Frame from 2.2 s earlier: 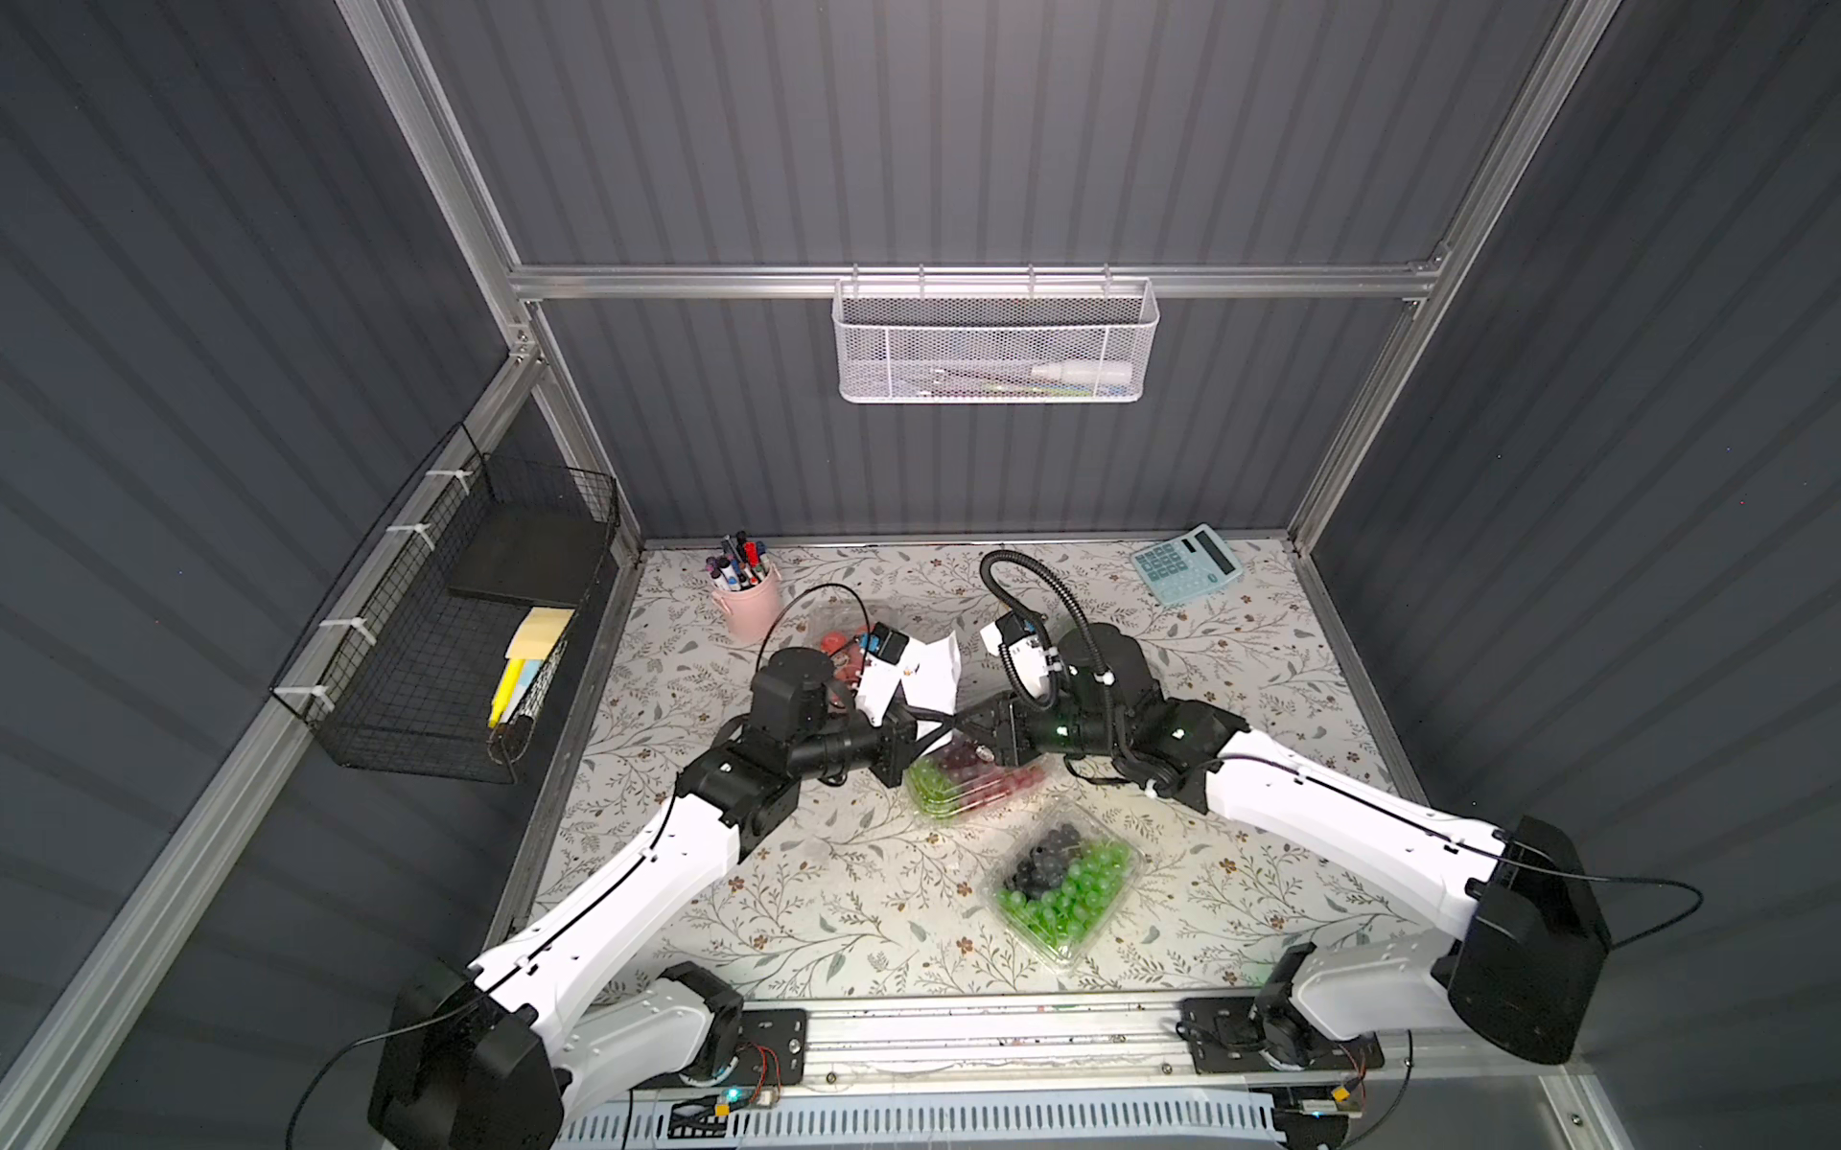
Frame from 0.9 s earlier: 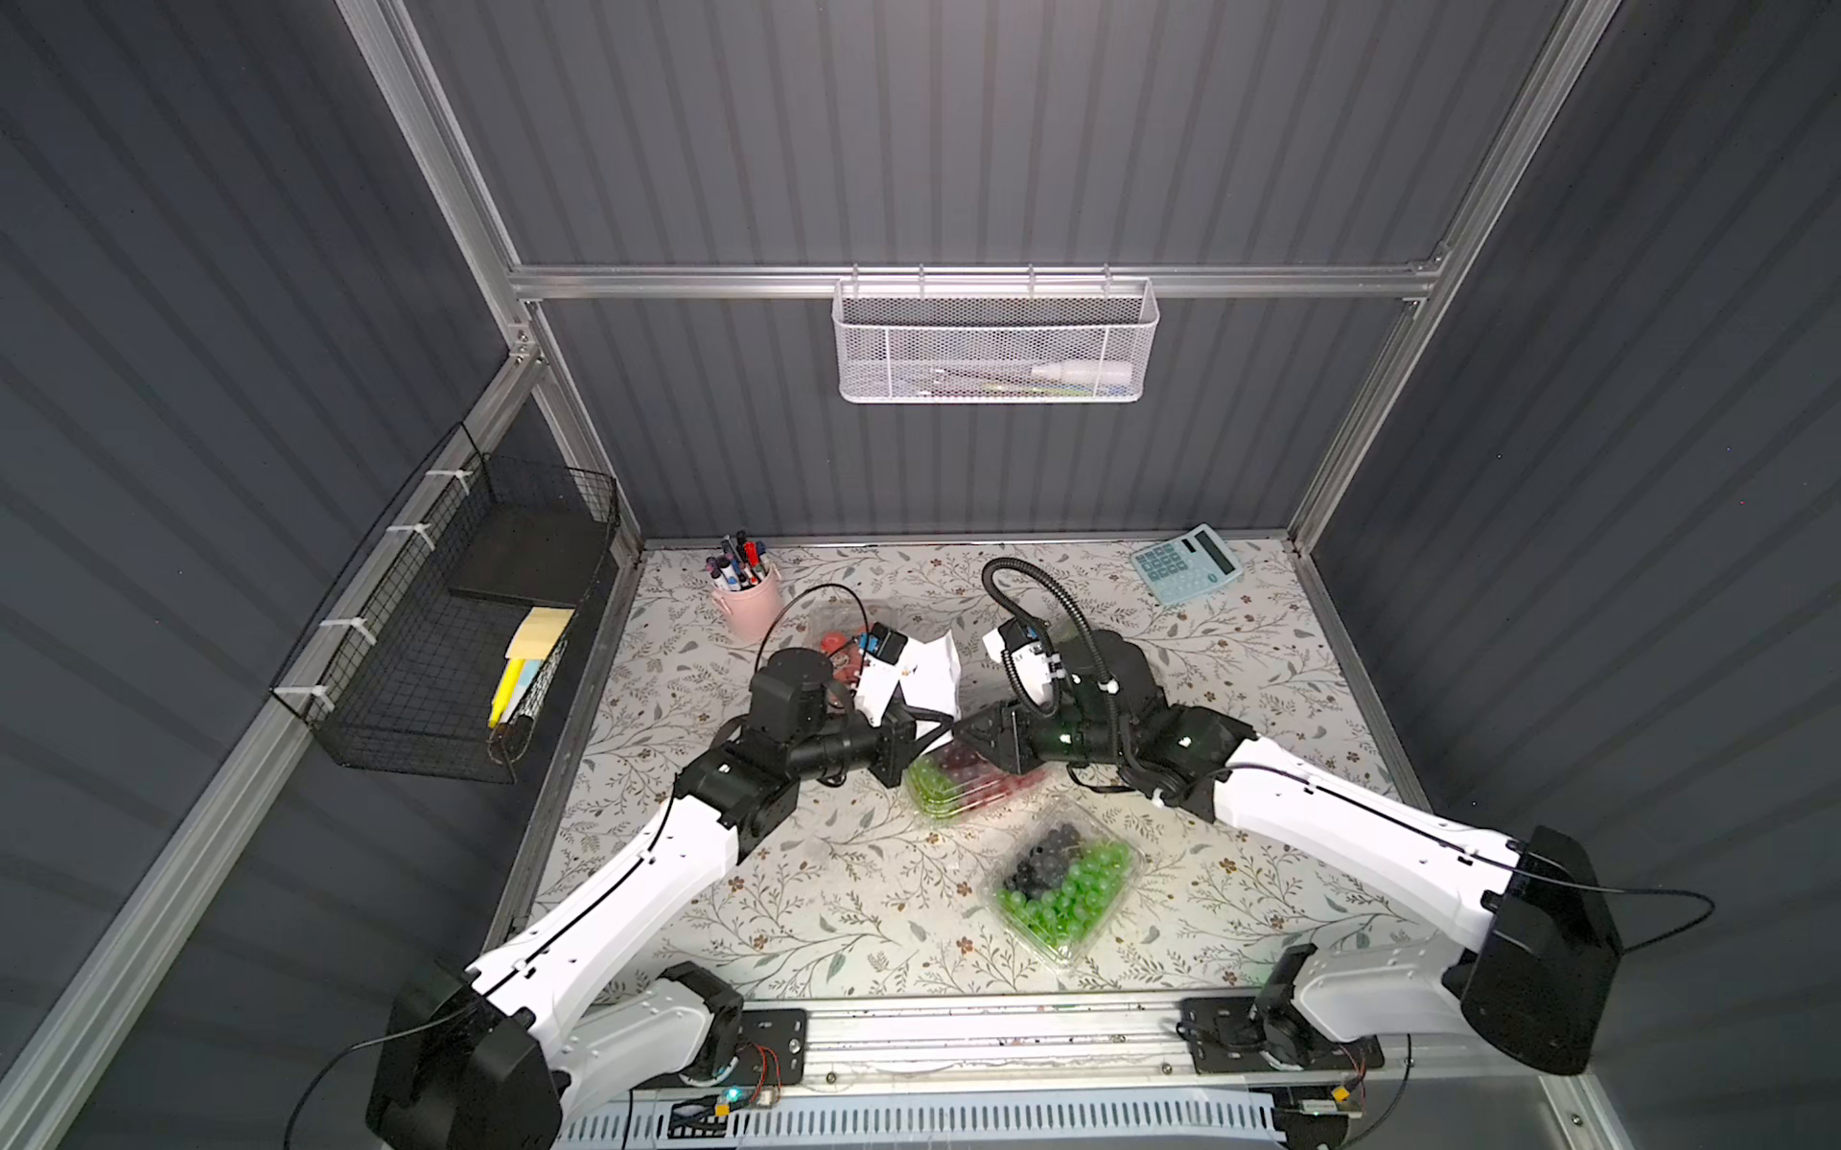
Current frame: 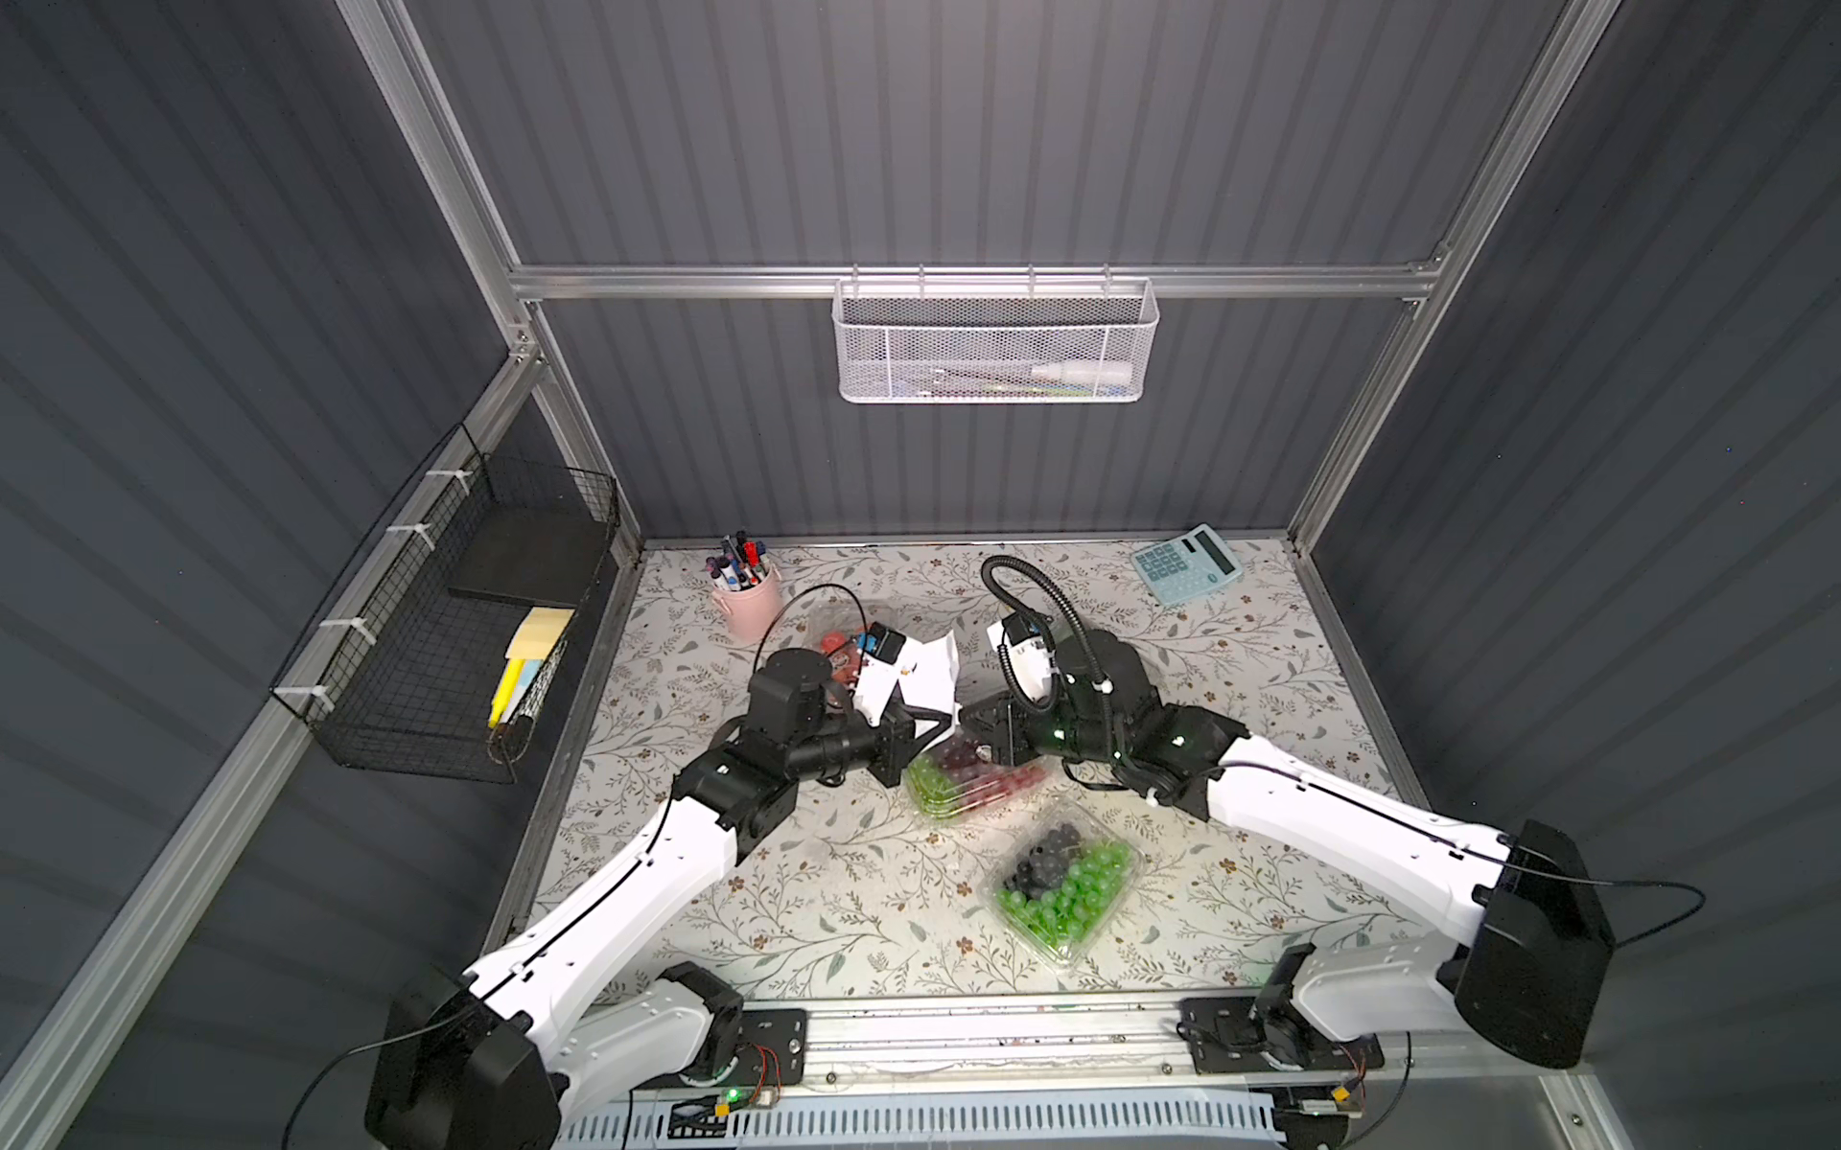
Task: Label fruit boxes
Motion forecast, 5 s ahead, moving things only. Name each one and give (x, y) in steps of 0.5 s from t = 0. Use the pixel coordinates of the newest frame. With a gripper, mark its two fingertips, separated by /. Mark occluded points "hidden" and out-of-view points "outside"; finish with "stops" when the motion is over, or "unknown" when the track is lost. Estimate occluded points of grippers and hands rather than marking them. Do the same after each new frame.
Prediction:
white sticker sheet: (926, 693) (926, 693) (926, 693) (926, 693) (926, 693) (926, 693) (927, 693) (939, 698) (965, 728) stops
robot's left gripper: (950, 720)/(950, 720) (949, 721)/(949, 721) (949, 721)/(949, 721) (949, 721)/(949, 721) (949, 721)/(949, 721) (948, 720)/(948, 720) (948, 720)/(948, 720) (966, 728)/(966, 728) (992, 769)/(992, 769) (996, 778)/(996, 778) (992, 751)/(996, 781)
robot's right gripper: (963, 714)/(963, 714) (972, 710)/(975, 709) (957, 729)/(965, 726) (955, 717)/(957, 716) (960, 716)/(960, 716) (971, 713)/(971, 713) (965, 720)/(977, 715) (992, 718)/(1011, 708) (1022, 770)/(1024, 739) (1018, 774)/(1018, 773) (1023, 763)/(1023, 763)

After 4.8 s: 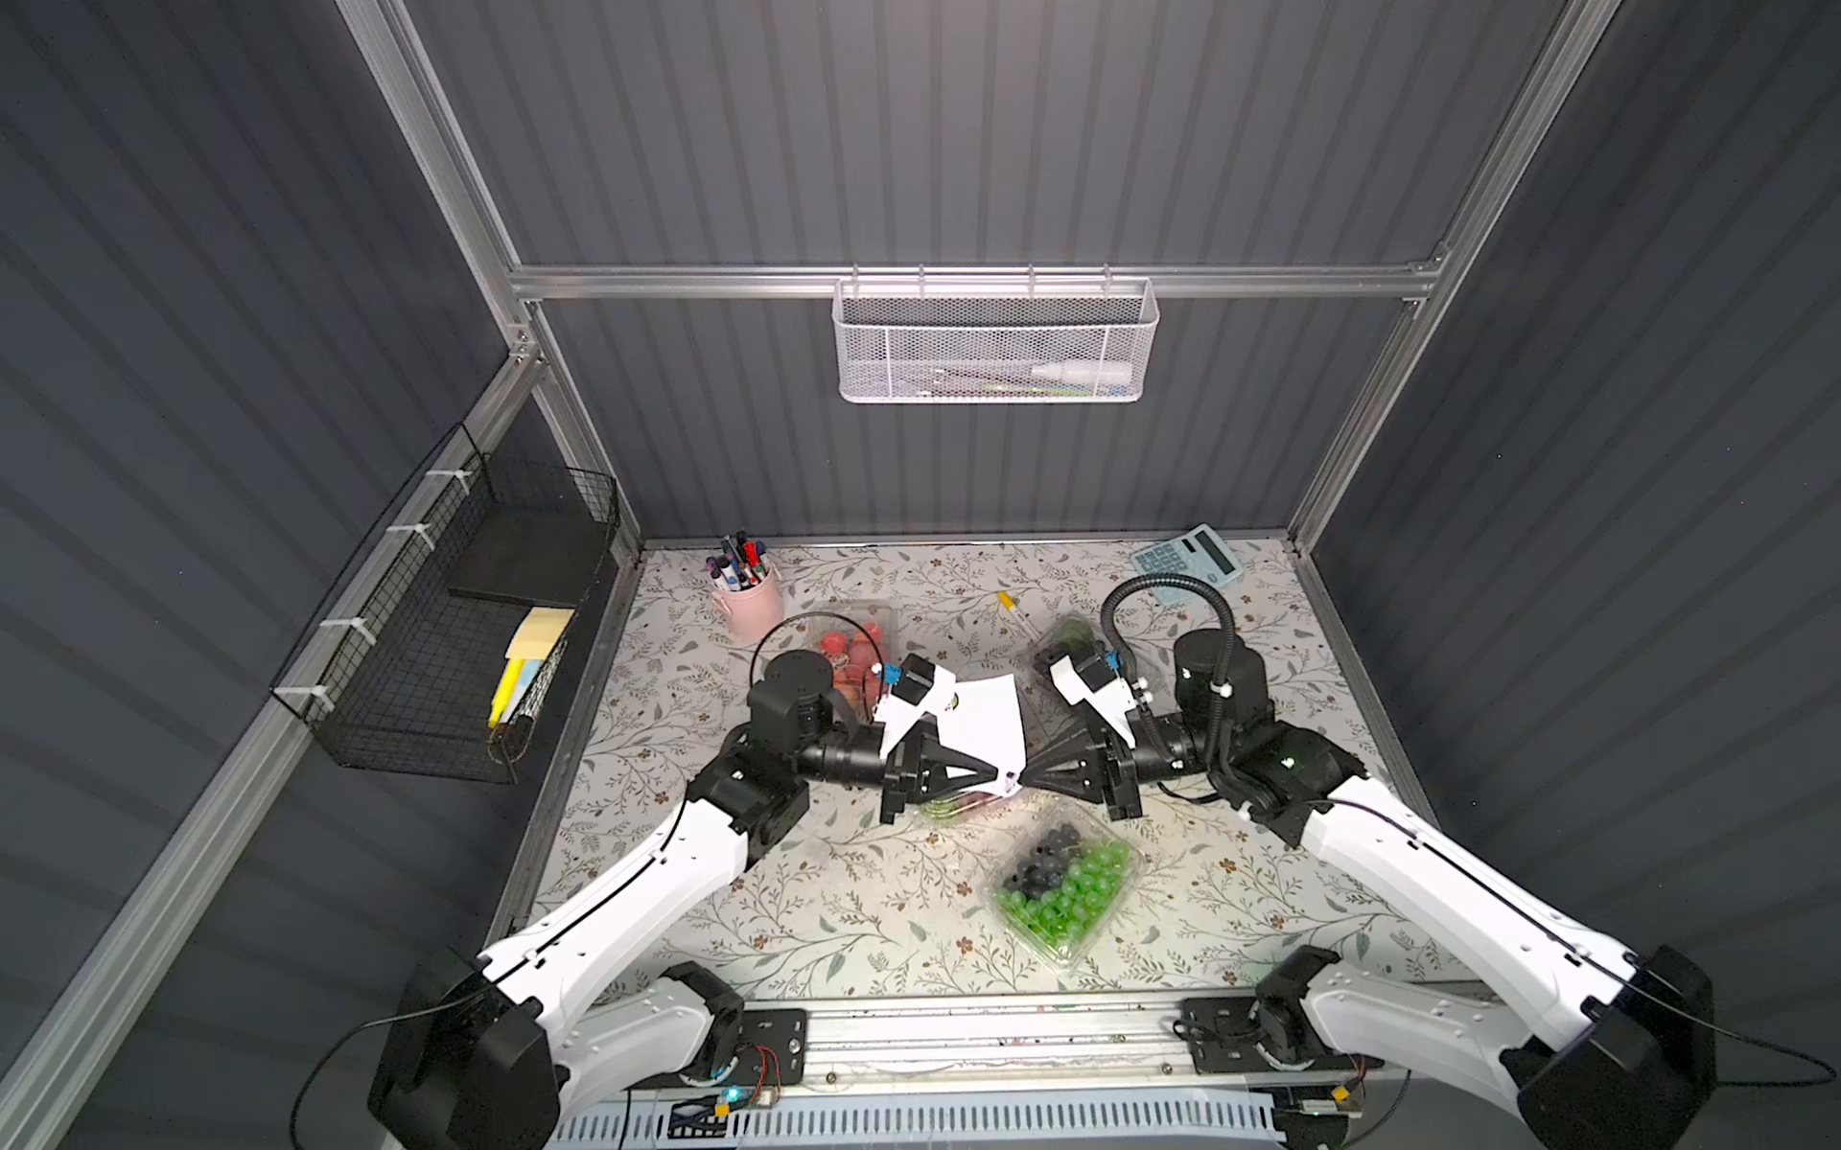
white sticker sheet: (981, 736) (975, 722) (977, 713) (979, 713) (982, 716) (983, 716) (1021, 697) (1021, 711) (1027, 722) (1047, 733) (1013, 730)
robot's left gripper: (996, 770)/(996, 773) (990, 751)/(995, 779) (996, 755)/(996, 755) (999, 762)/(999, 762) (1002, 767)/(1002, 767) (1004, 769)/(1004, 769) (969, 732)/(985, 759) (984, 733)/(996, 759) (1016, 757)/(1023, 786) (1025, 769)/(1029, 792) (998, 754)/(1003, 790)
robot's right gripper: (1018, 776)/(1018, 776) (1026, 754)/(1026, 754) (1026, 769)/(1027, 760) (1027, 769)/(1030, 753) (1030, 764)/(1032, 745) (1037, 757)/(1037, 757) (1049, 747)/(1049, 747) (1040, 758)/(1040, 758) (1033, 773)/(1033, 773) stops

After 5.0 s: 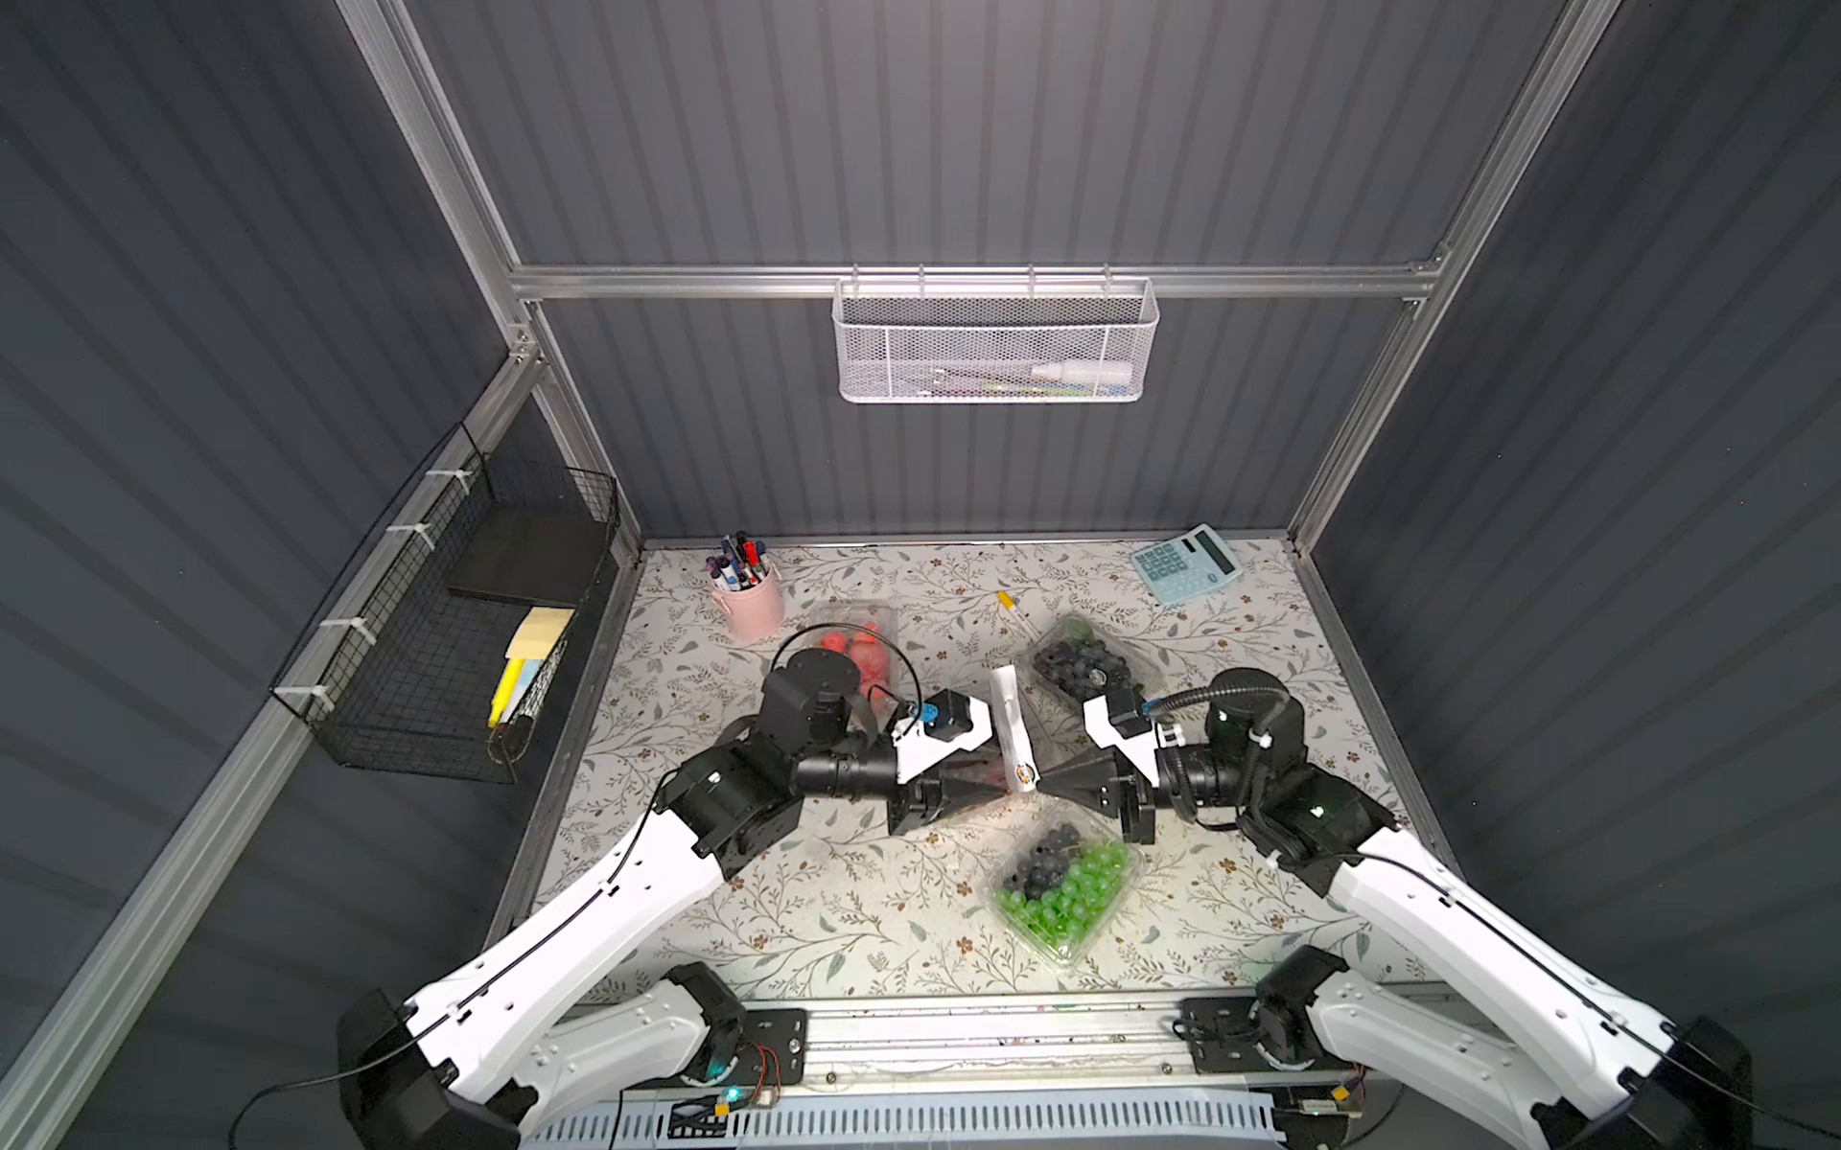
white sticker sheet: (1013, 730) (1025, 733) (1044, 745) (1048, 749) (1038, 741) (1030, 737) (1029, 739) (1054, 770) (1061, 776) (1062, 751) (1058, 743)
robot's left gripper: (998, 754)/(1003, 790) (1015, 778)/(1016, 810) (1027, 782)/(1027, 807) (1030, 786)/(1030, 797) (1026, 782)/(1026, 782) (1026, 778)/(1027, 795) (1019, 786)/(1019, 806) (1032, 784)/(1031, 805) (1036, 793)/(1036, 804) (1033, 796)/(1033, 796) (1027, 782)/(1027, 784)

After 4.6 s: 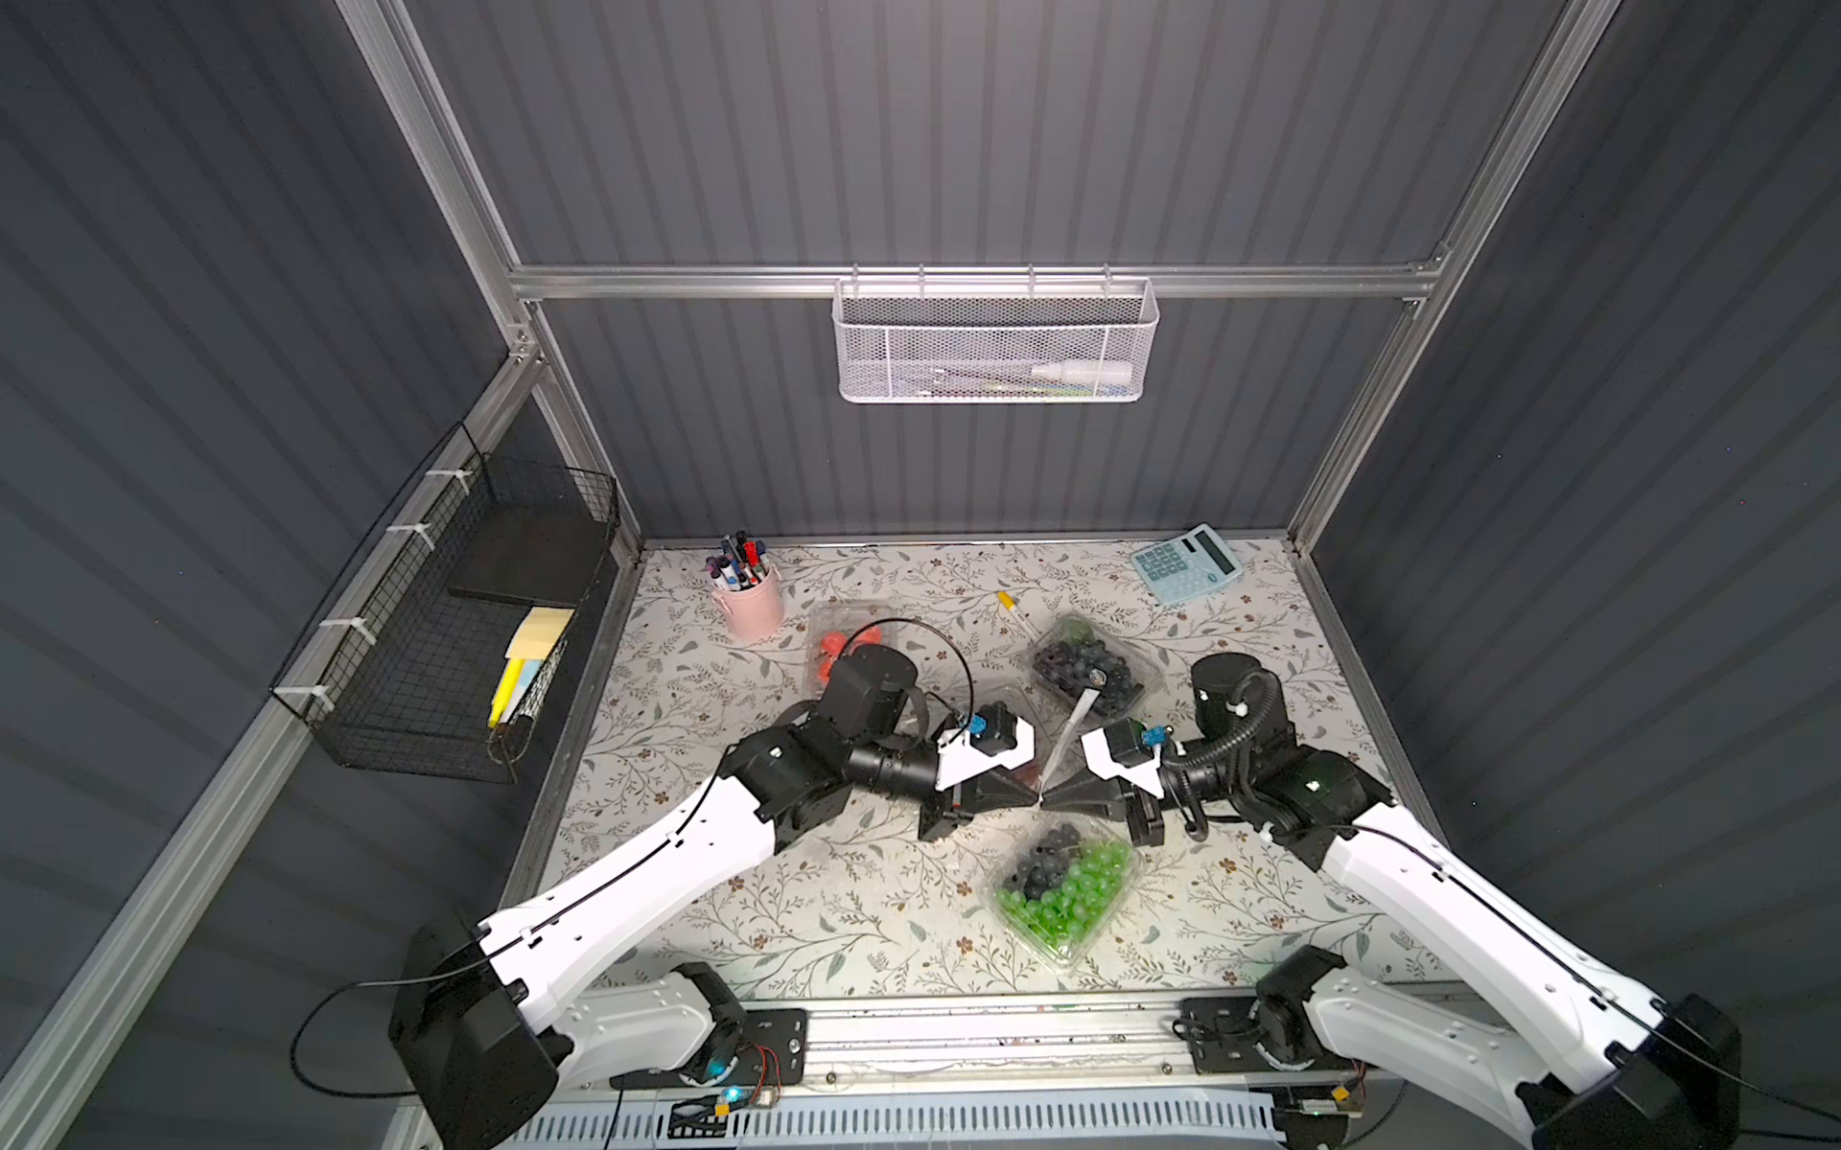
white sticker sheet: (1062, 745) (1057, 743) (1053, 742) (1055, 757) (1058, 773) (1051, 801) (1048, 808) (1051, 812) (1059, 809) (1060, 793) (1038, 756)
robot's left gripper: (1032, 794)/(1032, 794) (1027, 782)/(1028, 795) (1031, 785)/(1031, 809) (1038, 794)/(1038, 804) (1034, 788)/(1034, 808) (1033, 796)/(1033, 796) (1026, 799)/(1026, 799) (1029, 804)/(1029, 804) (1036, 800)/(1036, 800) (1036, 784)/(1036, 810) (1015, 757)/(1015, 757)
robot's right gripper: (1042, 804)/(1042, 804) (1044, 804)/(1044, 804) (1042, 794)/(1042, 794) (1041, 797)/(1041, 797) (1047, 803)/(1047, 803) (1048, 802)/(1048, 802) (1069, 813)/(1069, 779) (1054, 800)/(1053, 770) (1052, 809)/(1049, 782) (1058, 796)/(1058, 795) (1061, 767)/(1075, 720)

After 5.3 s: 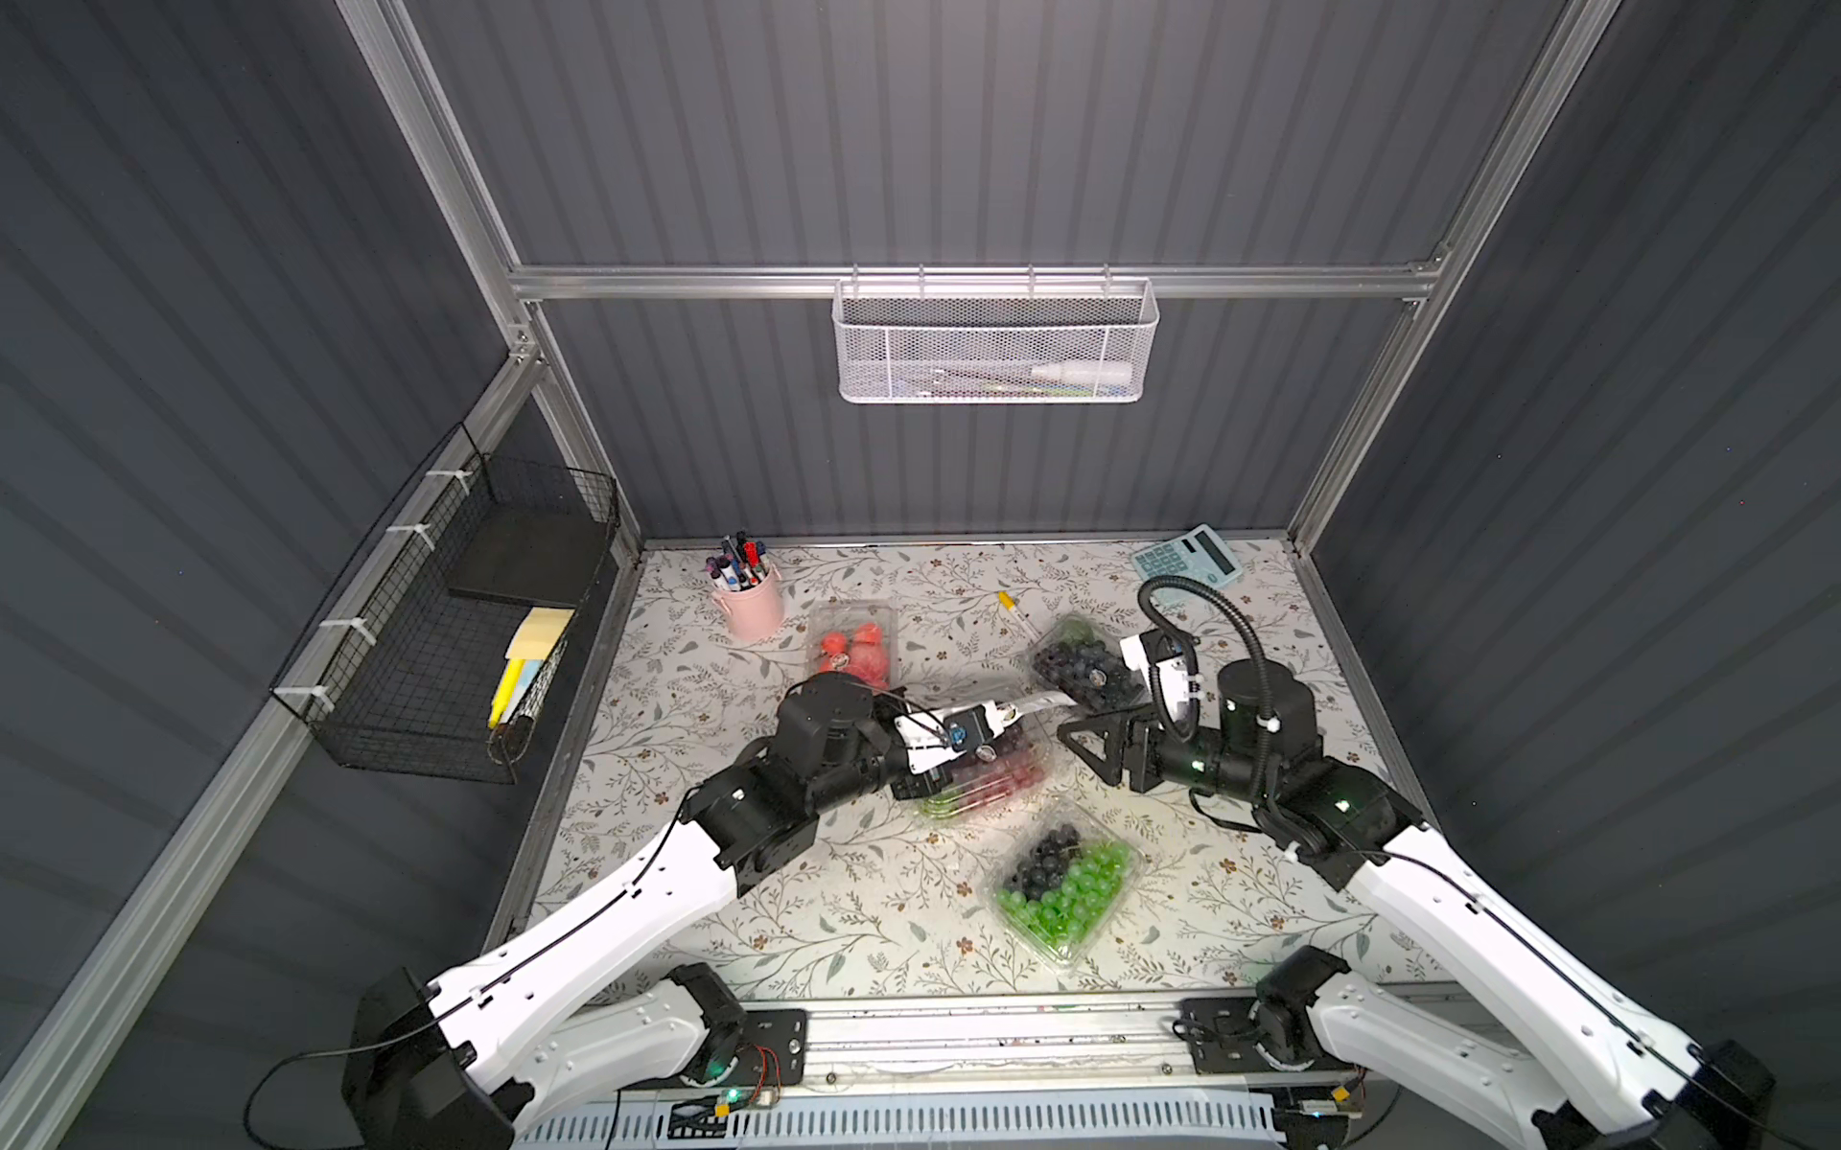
white sticker sheet: (1007, 713) (1011, 711) (1037, 689) (1062, 678) (1041, 745) (1041, 750) (1047, 750) (1048, 756) (1054, 756) stops
robot's left gripper: (975, 714)/(975, 714) (975, 706)/(975, 706) (984, 710)/(988, 730) (967, 719)/(988, 775) (997, 692)/(1016, 751) (1016, 732)/(1017, 735) (1022, 751)/(1022, 751) (1024, 758)/(1024, 758) (1026, 758)/(1026, 758) (1001, 718)/(1007, 747) (1024, 733)/(1029, 768)
robot's right gripper: (1059, 730)/(1085, 721) (1036, 699)/(1043, 728) (1023, 688)/(1023, 691) (1062, 695)/(1062, 695) (1052, 759)/(1052, 759) (1052, 767)/(1052, 767) (1057, 748)/(1054, 720) (1049, 747)/(1046, 724) (1040, 745)/(1038, 732) (1057, 732)/(1057, 732) (1051, 732)/(1051, 732)

